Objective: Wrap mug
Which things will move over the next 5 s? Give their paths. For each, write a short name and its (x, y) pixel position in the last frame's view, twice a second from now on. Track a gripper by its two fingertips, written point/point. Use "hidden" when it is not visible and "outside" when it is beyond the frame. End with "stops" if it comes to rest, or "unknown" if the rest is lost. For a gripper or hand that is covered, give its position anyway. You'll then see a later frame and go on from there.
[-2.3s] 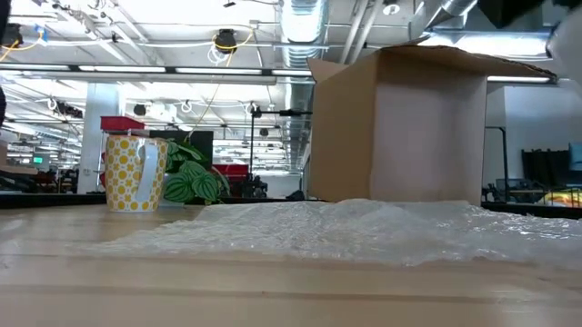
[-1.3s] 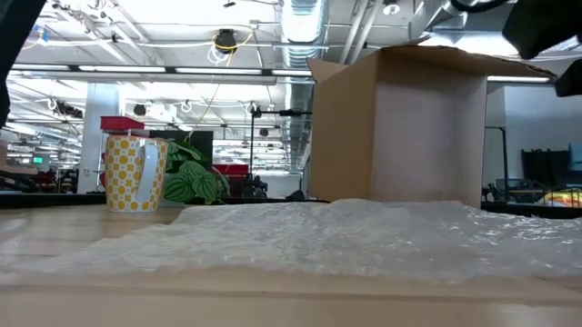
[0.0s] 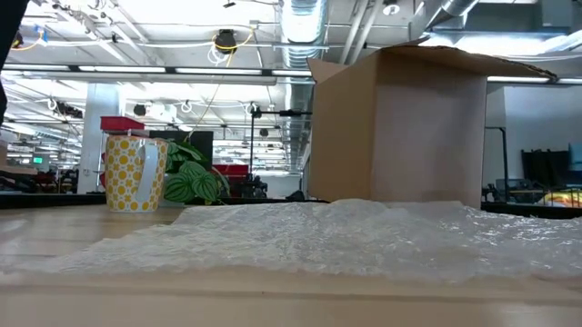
cardboard box: (400, 125) (399, 124) (397, 123) (396, 122) (350, 105) (309, 98) (302, 91) (305, 98) (307, 103) (312, 105) (330, 109)
bubble wrap sheet: (335, 240) (335, 240) (335, 240) (335, 240) (335, 240) (368, 208) (364, 204) (364, 206) (369, 208) (376, 209) (387, 210)

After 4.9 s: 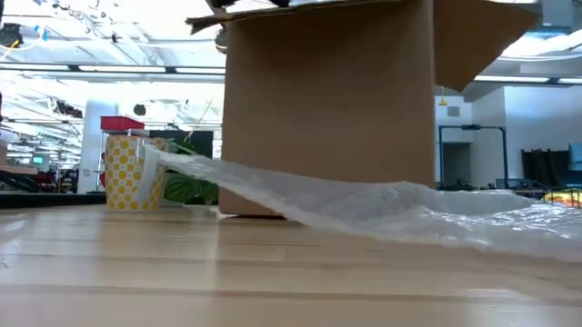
cardboard box: (329, 109) (336, 109) (338, 102) (340, 95) (345, 95) (349, 102) stops
bubble wrap sheet: (387, 210) (387, 213) (373, 206) (359, 199) (352, 194) (355, 194) stops

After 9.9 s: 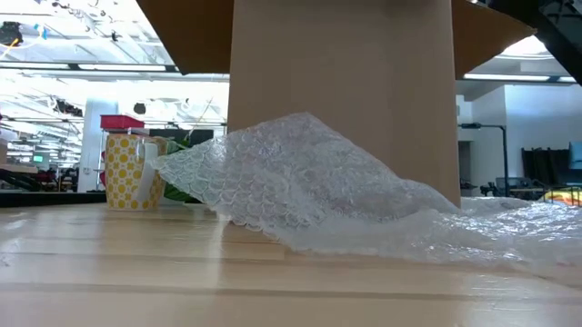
cardboard box: (342, 101) (342, 101) (340, 101) (339, 103) (340, 107) (345, 110) (350, 114) (340, 124) (340, 117) stops
bubble wrap sheet: (355, 196) (354, 197) (353, 198) (353, 202) (356, 208) (364, 212) (373, 216) stops
right gripper: outside outside outside outside outside outside (358, 21)/(365, 20) (340, 66)/(346, 64) outside outside (577, 193)/(580, 185)

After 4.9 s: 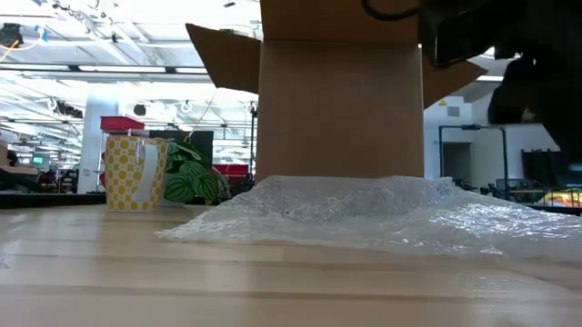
bubble wrap sheet: (373, 219) (364, 219) (389, 215) (370, 194) (337, 170) (305, 145) (263, 185) (255, 208) (250, 223) (247, 223) (258, 229)
left gripper: outside outside outside outside outside outside outside outside (20, 63)/(27, 57) (5, 35)/(11, 30) outside
right gripper: (578, 171)/(580, 165) (536, 241)/(519, 233) (511, 208)/(497, 204) outside outside outside outside outside (507, 172)/(500, 169) outside outside

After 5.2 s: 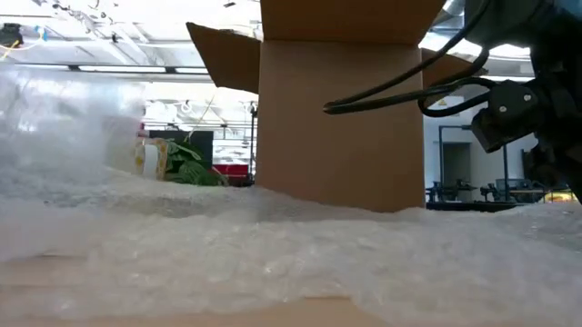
bubble wrap sheet: (264, 232) (288, 250) (291, 254) (291, 254) (291, 254) (291, 254) (291, 254) (291, 254) (291, 254) (291, 256) (291, 260)
yellow patterned mug: (135, 174) (135, 174) (135, 174) (135, 174) (135, 174) (135, 173) (122, 161) (129, 53) (204, 69) (253, 139) (256, 147)
left gripper: outside outside (102, 46)/(116, 27) (92, 88)/(116, 84) (96, 117)/(120, 118) (111, 145)/(126, 144) (108, 146)/(115, 144) outside outside (251, 82)/(247, 80) (259, 74)/(250, 75)
right gripper: outside outside (553, 132)/(544, 131) (543, 66)/(534, 66) (553, 36)/(544, 36) (555, 32)/(546, 32) (551, 23)/(542, 22) outside outside outside outside

